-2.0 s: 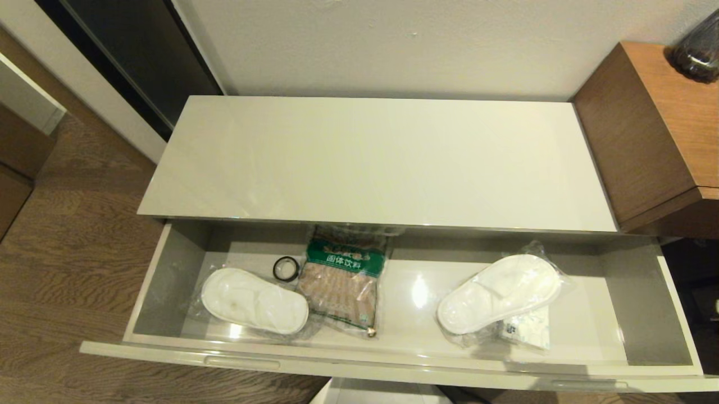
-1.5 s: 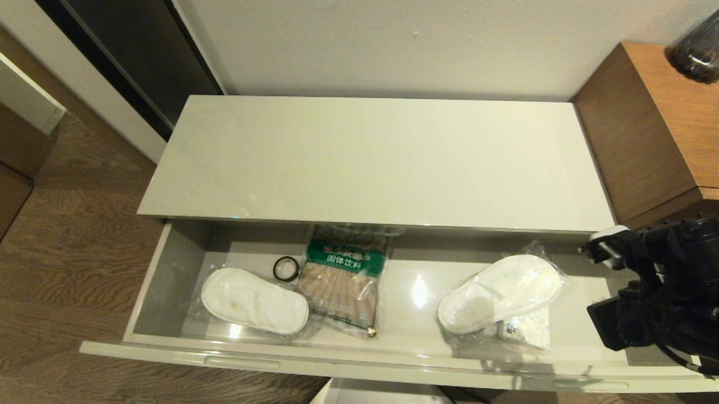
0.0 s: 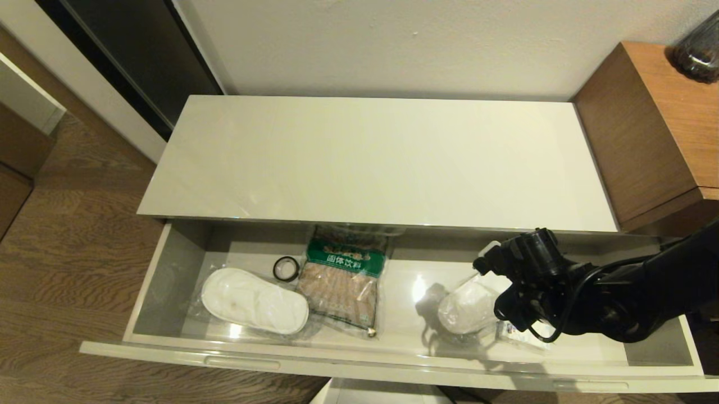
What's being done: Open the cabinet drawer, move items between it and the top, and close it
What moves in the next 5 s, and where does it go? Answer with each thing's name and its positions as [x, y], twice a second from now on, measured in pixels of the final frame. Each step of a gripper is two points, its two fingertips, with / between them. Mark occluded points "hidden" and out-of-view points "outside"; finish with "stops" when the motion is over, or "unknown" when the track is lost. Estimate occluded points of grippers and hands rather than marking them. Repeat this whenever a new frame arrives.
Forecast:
white slippers in plastic bag: [501, 294] [501, 294] [501, 294] [501, 294] [502, 294] [506, 295] [521, 305] [530, 311] stops
patterned tissue pack: [522, 307] [522, 307] [522, 307] [522, 307] [522, 307] [525, 308] [538, 312] [549, 315] [555, 315] stops
robot's right gripper: [504, 295]/[519, 281] [501, 297]/[529, 271] [502, 288]/[538, 263] [508, 288]/[552, 266] [494, 304]/[547, 298] [478, 286]/[527, 296] [495, 297]/[546, 309] [506, 315]/[533, 322] [525, 310]/[526, 310] [532, 303]/[533, 303] [526, 292]/[559, 297]

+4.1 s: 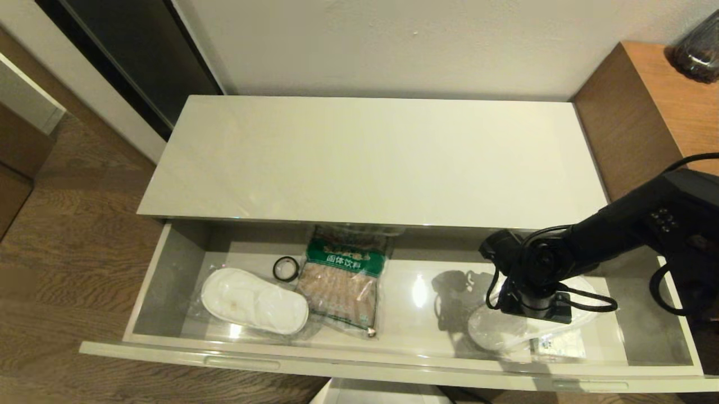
white slippers in plastic bag: [534, 312] [534, 312] [534, 312] [533, 310] [530, 307] [532, 306] [534, 301] [537, 295] [540, 292] [546, 295] [552, 298]
patterned tissue pack: [555, 315] [555, 315] [555, 315] [555, 315] [553, 313] [553, 313] [553, 313] [553, 312] [556, 309] [564, 309] [572, 308]
robot's right gripper: [527, 309]/[528, 310] [533, 301]/[537, 301] [527, 293]/[563, 299] [525, 287]/[573, 299] [510, 270]/[559, 284] [511, 296]/[566, 311] [518, 296]/[573, 312] [525, 274]/[577, 287] [525, 287]/[575, 299] [537, 293]/[572, 301] [561, 289]/[563, 289]

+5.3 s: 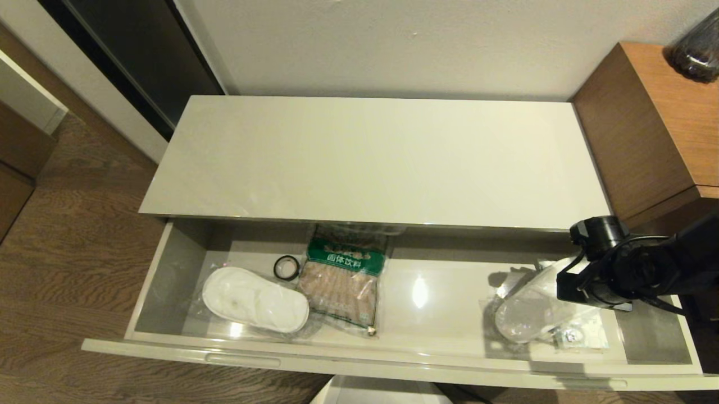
white slippers in plastic bag: [555, 300] [555, 300] [555, 300] [555, 300] [557, 302] [562, 307] [565, 307] [569, 308] [571, 309] [568, 306] [561, 300]
robot's right gripper: [568, 283]/[570, 283] [575, 267]/[585, 269] [568, 269]/[607, 277] [557, 269]/[605, 281] [561, 278]/[611, 290] [556, 294]/[606, 305] [563, 296]/[589, 301] [568, 285]/[586, 287] [582, 273]/[584, 273] [578, 267]/[579, 267] [573, 254]/[574, 254]

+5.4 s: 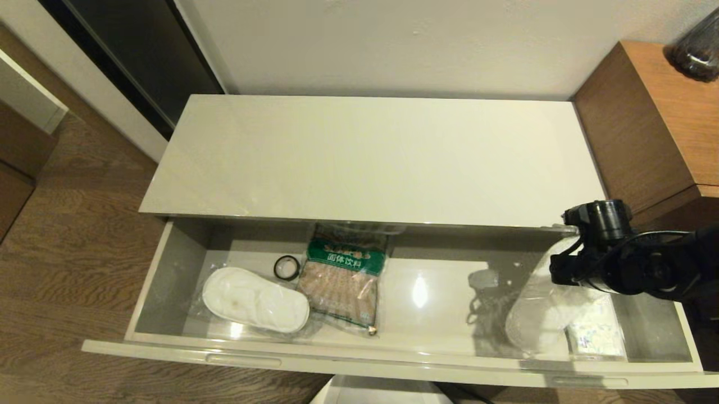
white slippers in plastic bag: [556, 296] [541, 290] [543, 239] [541, 164] [542, 170] [543, 177] stops
robot's right gripper: [565, 257]/[566, 257] [552, 262]/[553, 262] [554, 203]/[556, 203] [547, 121]/[548, 121] [542, 139]/[544, 138] [556, 128]/[566, 124] [553, 126]/[594, 110] [582, 124]/[583, 124] [625, 192]/[628, 192] [663, 285]/[666, 286] [695, 345]/[699, 346]

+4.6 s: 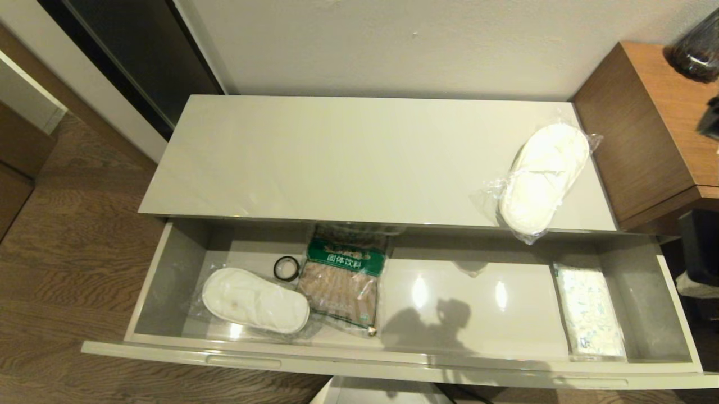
robot's right gripper: [681, 289]/[684, 290] [670, 351]/[673, 352] [635, 306]/[637, 306] outside outside outside outside outside outside outside outside

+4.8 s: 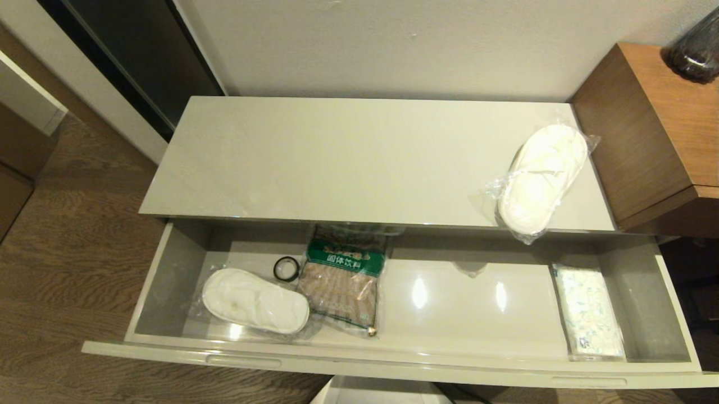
glossy beige drawer: [411, 301] [411, 301] [411, 301] [411, 296] [410, 291] [405, 263] [403, 251] [403, 251] [401, 244] [399, 232] [395, 218]
patterned tissue pack: [589, 312] [589, 312] [589, 312] [587, 306] [584, 300] [578, 275] [575, 264] [575, 264] hidden hidden hidden
white slippers in plastic bag: [254, 301] [254, 301] [254, 301] [255, 298] [257, 294] [261, 269] [263, 258] [263, 258] [264, 251] [267, 239] [269, 226]
black tape ring: [286, 268] [286, 268] [286, 268] [287, 266] [288, 263] [291, 240] [292, 231] [292, 231] hidden hidden hidden
green-labelled drink powder bag: [343, 278] [343, 278] [343, 278] [343, 275] [343, 272] [343, 249] [344, 239] [344, 239] [344, 232] [345, 221] hidden
robot's right gripper: outside outside outside outside [550, 366]/[552, 368] [559, 316]/[560, 318] [575, 264]/[577, 265] [564, 304]/[566, 305] [555, 326]/[557, 327] [559, 290]/[561, 291] [571, 254]/[572, 255]

